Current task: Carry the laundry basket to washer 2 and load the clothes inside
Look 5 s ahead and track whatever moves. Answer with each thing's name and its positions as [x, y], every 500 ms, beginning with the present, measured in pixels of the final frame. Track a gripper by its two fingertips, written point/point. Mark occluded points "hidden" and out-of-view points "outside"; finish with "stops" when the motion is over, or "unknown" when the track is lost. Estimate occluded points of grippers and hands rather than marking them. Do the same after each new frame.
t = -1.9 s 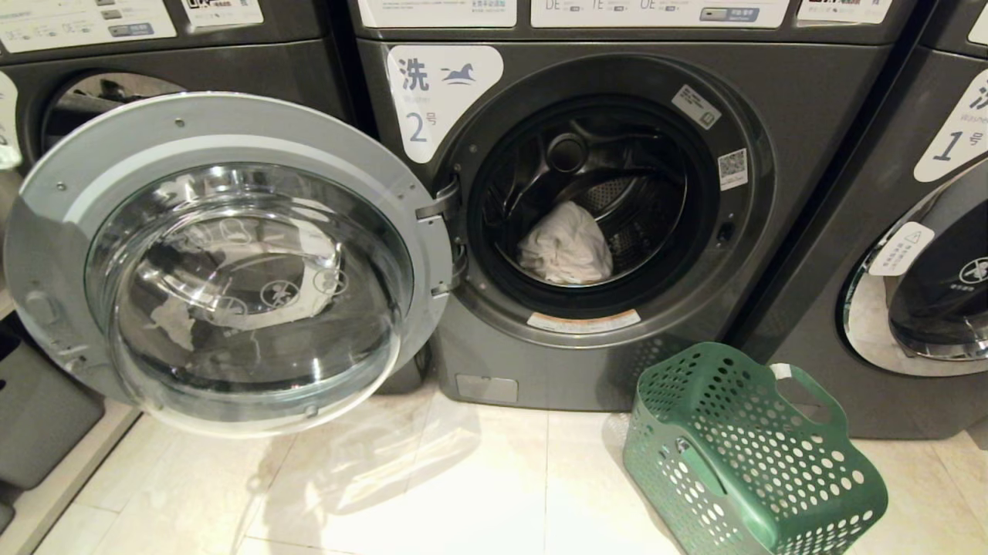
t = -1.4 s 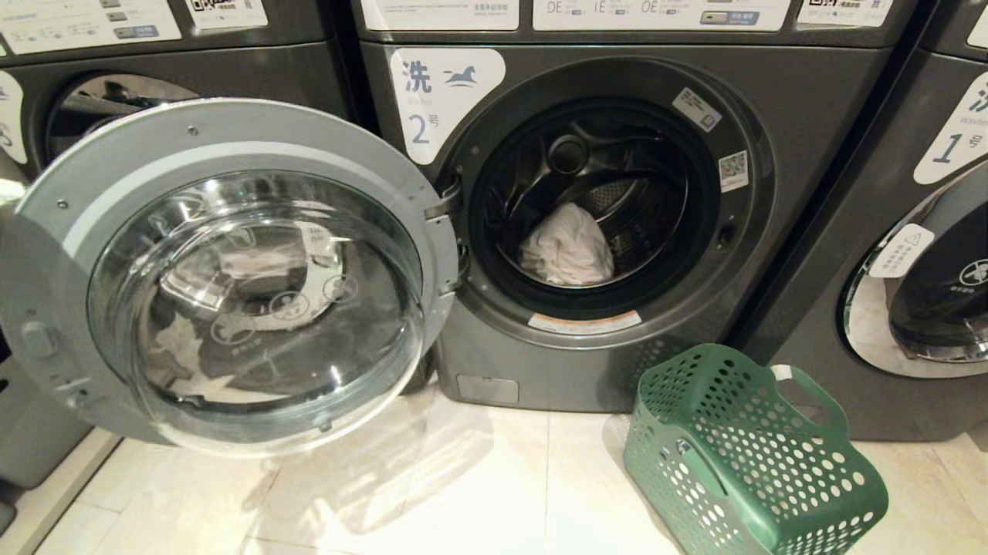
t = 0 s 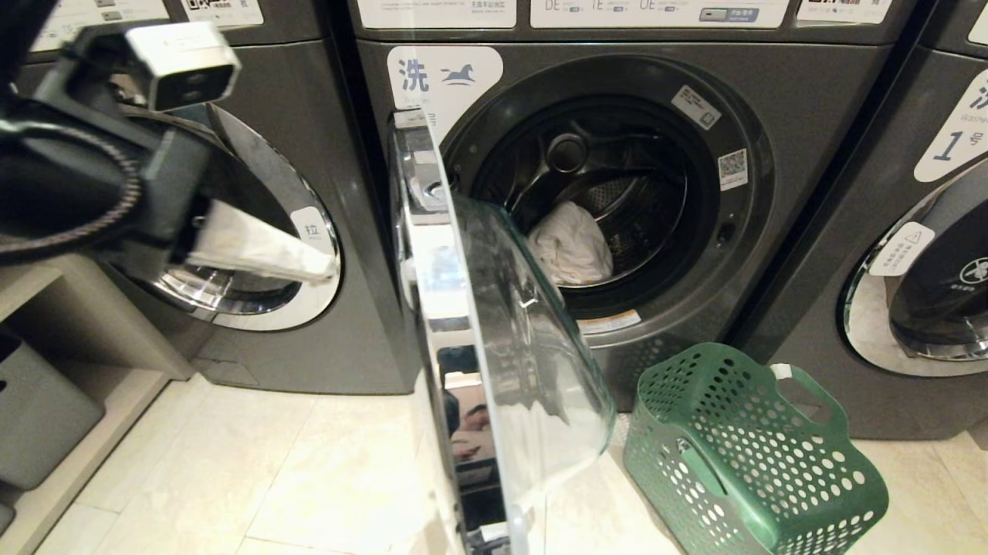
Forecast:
round glass washer door with chrome rim: [479, 342] [566, 319] [612, 283] [621, 258] [622, 250] [621, 239] [614, 221] [606, 207] stops
robot's left gripper: [338, 275]/[341, 274] [506, 219]/[509, 219] [488, 153]/[491, 152] [436, 85]/[439, 84] outside outside stops
robot's right gripper: outside outside outside [871, 421]/[872, 419] [777, 361]/[779, 360] [736, 331]/[738, 330] [750, 285]/[752, 285] [731, 261]/[733, 261] [714, 253]/[716, 252] [721, 264]/[723, 264] [806, 407]/[809, 407]

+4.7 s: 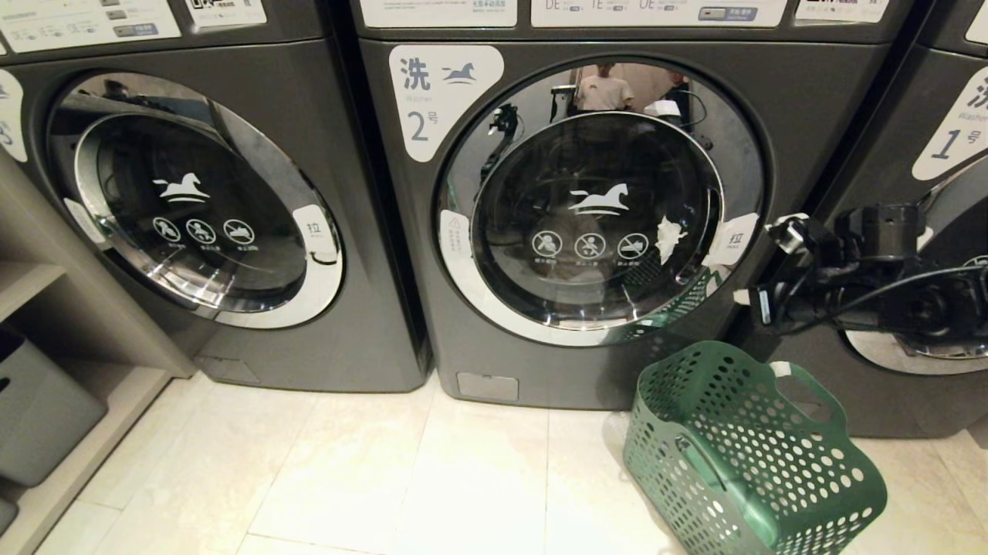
round glass washer door with chrome rim: [601, 204] [601, 204] [601, 204] [601, 204] [601, 204] [601, 204] [601, 204] [605, 214] [619, 248] [624, 257] [628, 267]
robot's right gripper: [738, 292]/[740, 291] [851, 478]/[853, 476] outside outside outside outside outside outside outside outside outside

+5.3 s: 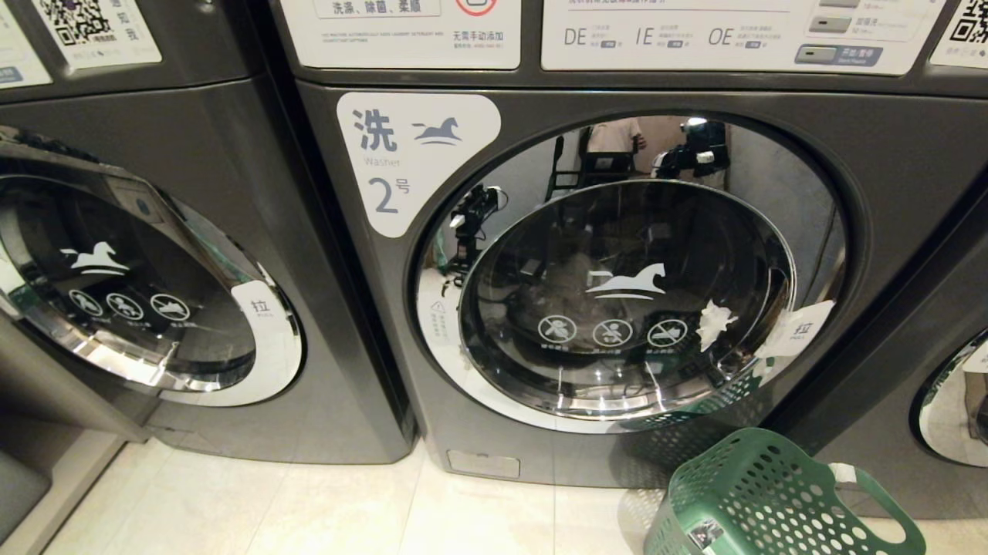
robot's right gripper: outside [901, 75]/[903, 74] [812, 22]/[814, 22] [812, 26]/[815, 25] [838, 24]/[841, 24] [856, 17]/[859, 17] [867, 16]/[870, 16] [854, 21]/[857, 21] [843, 29]/[846, 29] [843, 20]/[846, 20] [851, 23]/[854, 23]

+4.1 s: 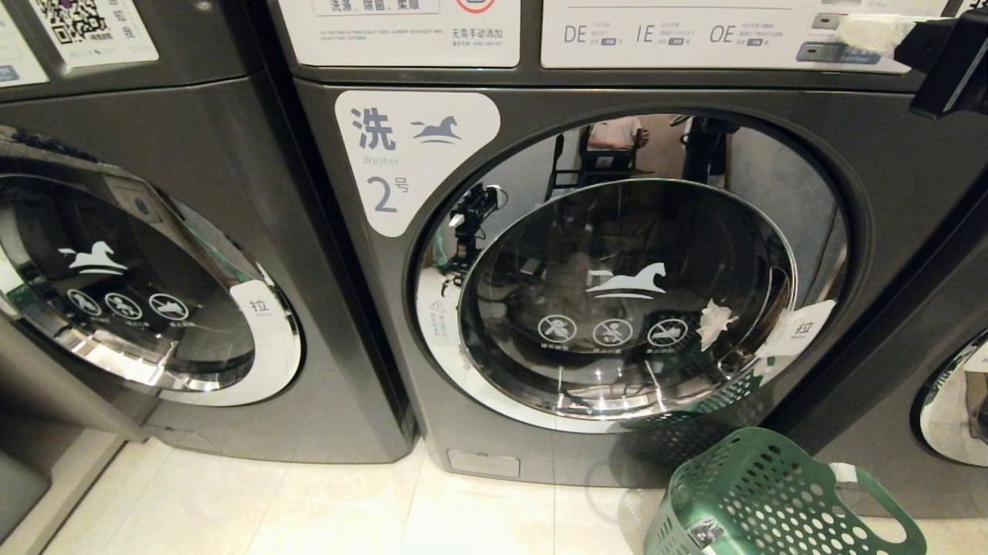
robot's right gripper: [842, 29]/[845, 29] [844, 21]/[847, 20] [852, 24]/[855, 24] [850, 39]/[853, 39] [844, 42]/[847, 42] [818, 59]/[821, 58] [820, 59]/[823, 59] [832, 60]/[835, 60] [829, 62]/[832, 62] [834, 187]/[837, 186] [925, 468]/[928, 467]

